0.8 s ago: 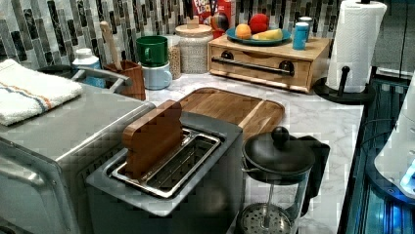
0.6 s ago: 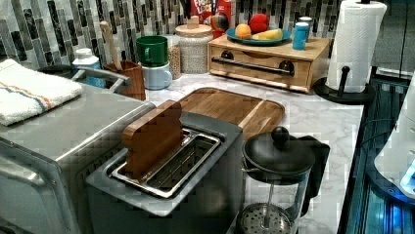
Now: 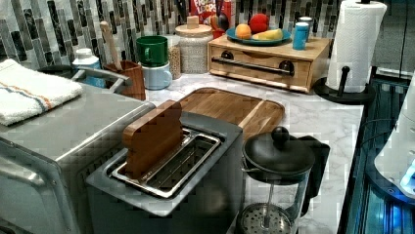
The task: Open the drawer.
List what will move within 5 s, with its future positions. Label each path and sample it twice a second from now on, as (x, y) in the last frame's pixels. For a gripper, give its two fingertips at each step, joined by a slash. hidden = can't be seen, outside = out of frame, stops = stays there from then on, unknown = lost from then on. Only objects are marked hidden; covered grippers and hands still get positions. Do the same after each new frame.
black robot gripper: (184, 21)/(219, 16) (199, 42)/(227, 34) (223, 57)/(241, 46) (236, 55)/(249, 42) (235, 51)/(246, 39) (231, 55)/(239, 42) (235, 61)/(243, 48) (241, 69)/(249, 55) (243, 78)/(253, 63) (242, 80)/(253, 65) (239, 80)/(252, 65)

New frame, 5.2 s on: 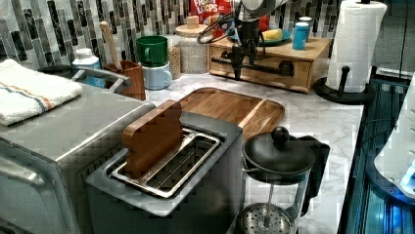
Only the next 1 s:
black robot gripper: (237, 80)/(252, 65) (232, 83)/(248, 68) (224, 90)/(239, 74)

